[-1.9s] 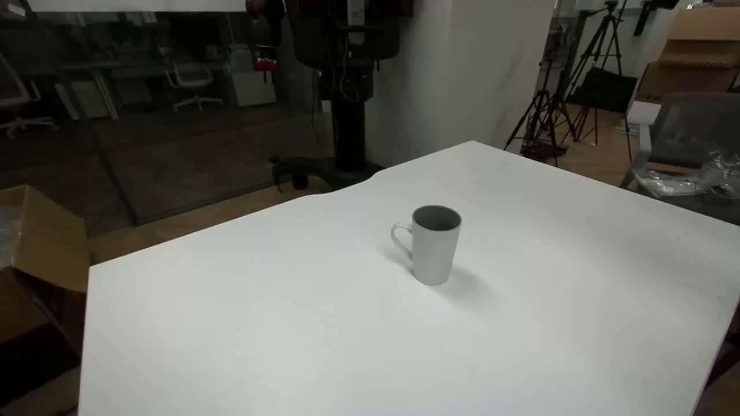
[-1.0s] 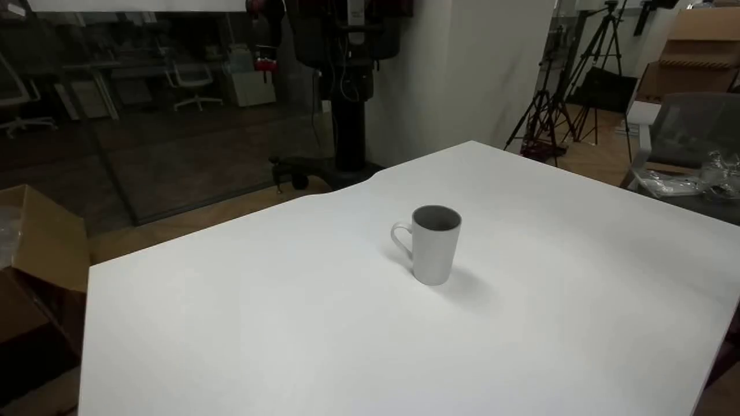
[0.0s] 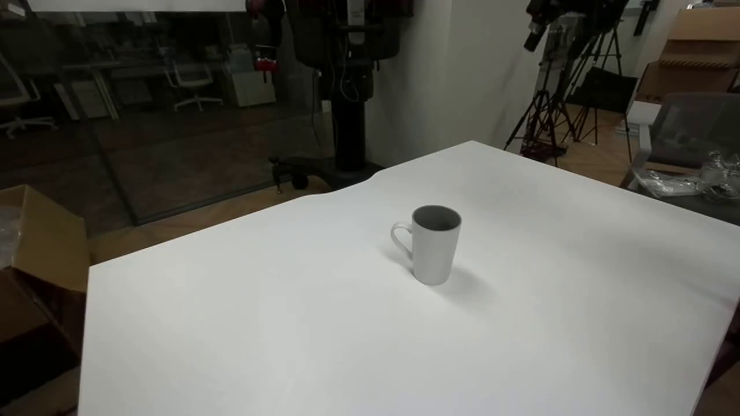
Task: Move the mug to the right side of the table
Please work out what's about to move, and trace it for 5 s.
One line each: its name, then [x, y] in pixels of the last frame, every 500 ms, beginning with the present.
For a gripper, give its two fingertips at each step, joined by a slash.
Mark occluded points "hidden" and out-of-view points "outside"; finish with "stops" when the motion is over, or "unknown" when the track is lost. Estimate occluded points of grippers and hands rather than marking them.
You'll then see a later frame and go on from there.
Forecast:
gripper: [571, 55]/[531, 48] [526, 96]/[488, 95] [512, 119]/[480, 122] [498, 161]/[473, 174] [504, 152]/[483, 176] [488, 159]/[472, 192] [451, 167]/[435, 198] [452, 171]/[437, 203] [449, 190]/[436, 221] [459, 195]/[445, 224] [458, 212]/[451, 231]

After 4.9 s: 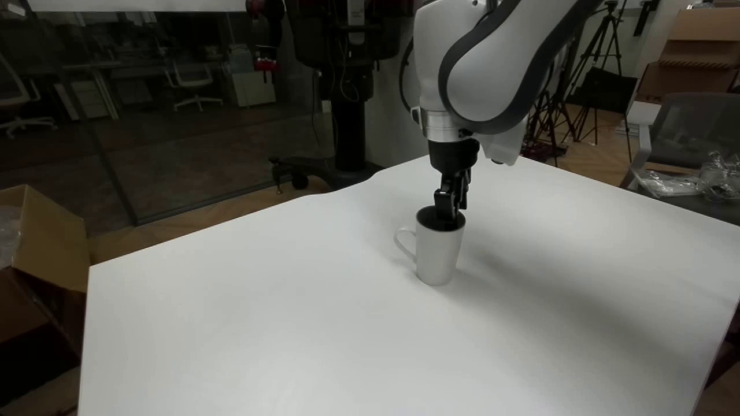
white mug: [435, 245] [437, 245] [436, 245] [436, 245] [437, 242] [438, 239] [445, 233] stops
gripper: [461, 208]/[452, 230] [449, 221]/[447, 228] [443, 222]/[442, 225] [442, 221]/[441, 225] [442, 221]/[441, 225] [444, 220]/[443, 224] [465, 197]/[463, 199] [493, 180]/[490, 182] stops

